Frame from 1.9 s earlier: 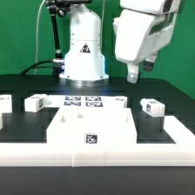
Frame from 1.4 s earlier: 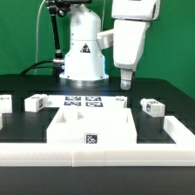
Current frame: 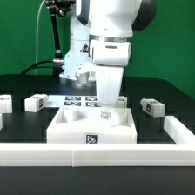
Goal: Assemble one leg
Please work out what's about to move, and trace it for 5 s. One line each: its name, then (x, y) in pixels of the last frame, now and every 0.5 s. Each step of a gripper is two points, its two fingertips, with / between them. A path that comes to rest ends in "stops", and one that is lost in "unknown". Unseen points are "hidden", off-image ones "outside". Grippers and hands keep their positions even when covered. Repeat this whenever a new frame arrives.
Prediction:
white square tabletop: (93, 126) (92, 126) (92, 126) (92, 126) (92, 126) (92, 126) (91, 127) (92, 127) (96, 129) (101, 131) (118, 133)
gripper: (105, 116)/(105, 106) (105, 118)/(105, 108) (109, 106)/(109, 97) (106, 111)/(107, 101) (104, 116)/(105, 105) (102, 122)/(103, 112) (102, 117)/(103, 116) (103, 117)/(103, 116) (101, 118)/(101, 117) (103, 120)/(103, 119) (114, 122)/(114, 121)

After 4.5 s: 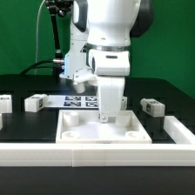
white square tabletop: (101, 131) (118, 133) (136, 134) stops
gripper: (103, 120)/(103, 119) (114, 122)/(114, 121) (132, 123)/(132, 122) (134, 124)/(132, 121) (136, 129)/(130, 117) (138, 122)/(132, 111) (141, 95)/(136, 87) (137, 96)/(140, 89) (138, 96)/(154, 92) (147, 100)/(170, 97) (145, 99)/(169, 97)

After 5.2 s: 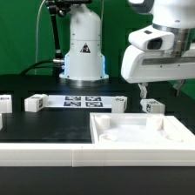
white table leg with tags: (153, 107) (153, 107) (153, 107) (153, 107) (153, 107) (152, 107) (152, 103) (154, 93) (154, 87) (153, 85) (155, 83)
gripper: (148, 98)/(171, 96) (149, 99)/(172, 96) (147, 102)/(169, 100) (146, 109)/(168, 106) (142, 111)/(165, 108) (149, 110)/(159, 108) (149, 106)/(159, 104) (149, 82)/(160, 80) (148, 90)/(158, 87) (150, 85)/(162, 82) (152, 82)/(163, 80)

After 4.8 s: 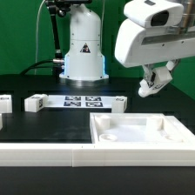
white table leg with tags: (156, 82) (154, 84) (152, 86) (158, 93) (174, 107) (181, 113) (179, 119) (177, 120) (174, 120) (172, 119) (171, 119)
gripper: (152, 80)/(163, 78) (152, 84)/(164, 83) (144, 78)/(158, 77) (154, 85)/(167, 84) (171, 102)/(185, 100) (175, 104)/(188, 102) (173, 110)/(187, 108) (170, 113)/(184, 111) (165, 113)/(188, 111) (161, 114)/(191, 110) (160, 106)/(191, 103)

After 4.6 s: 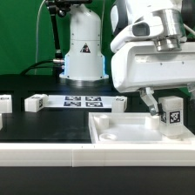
gripper: (161, 114)/(191, 110) (159, 105)/(191, 101) (160, 108)/(191, 102) (159, 112)/(189, 104) (159, 115)/(189, 109) (166, 114)/(180, 111) (165, 113)/(182, 112) (165, 113)/(182, 114) (164, 112)/(179, 115) (161, 111)/(185, 116) (153, 112)/(192, 114)

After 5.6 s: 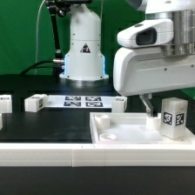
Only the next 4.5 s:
gripper: (156, 116)/(191, 111) (164, 115)/(190, 110) (168, 114)/(183, 112) (167, 113)/(185, 113) (171, 112)/(186, 115) (172, 112)/(186, 115) (163, 111)/outside (156, 113)/(193, 112) (157, 115)/(190, 112) (167, 114)/(183, 113)

